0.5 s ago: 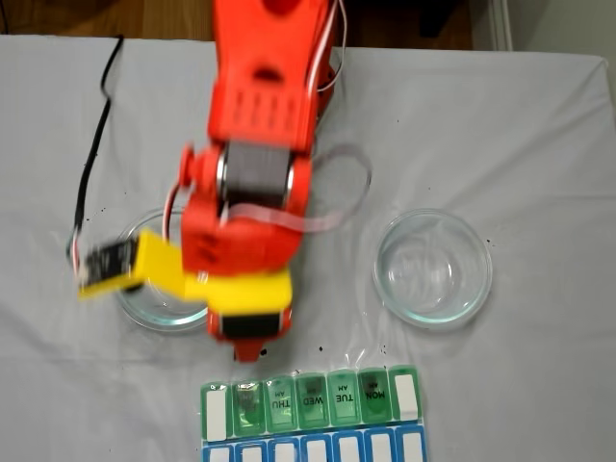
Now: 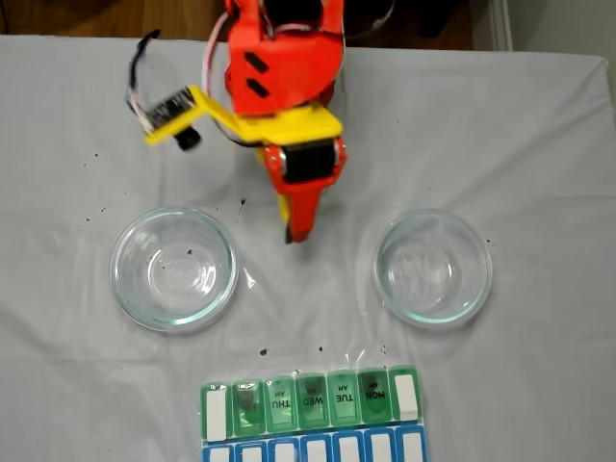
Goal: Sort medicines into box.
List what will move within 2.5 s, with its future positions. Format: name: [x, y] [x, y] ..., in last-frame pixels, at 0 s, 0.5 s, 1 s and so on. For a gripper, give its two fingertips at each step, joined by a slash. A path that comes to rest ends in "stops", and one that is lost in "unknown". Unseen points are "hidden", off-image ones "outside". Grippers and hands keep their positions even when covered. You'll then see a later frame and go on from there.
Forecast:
gripper: [295, 246]/[295, 246] [301, 213]/[301, 213] [296, 201]/[296, 201] stops

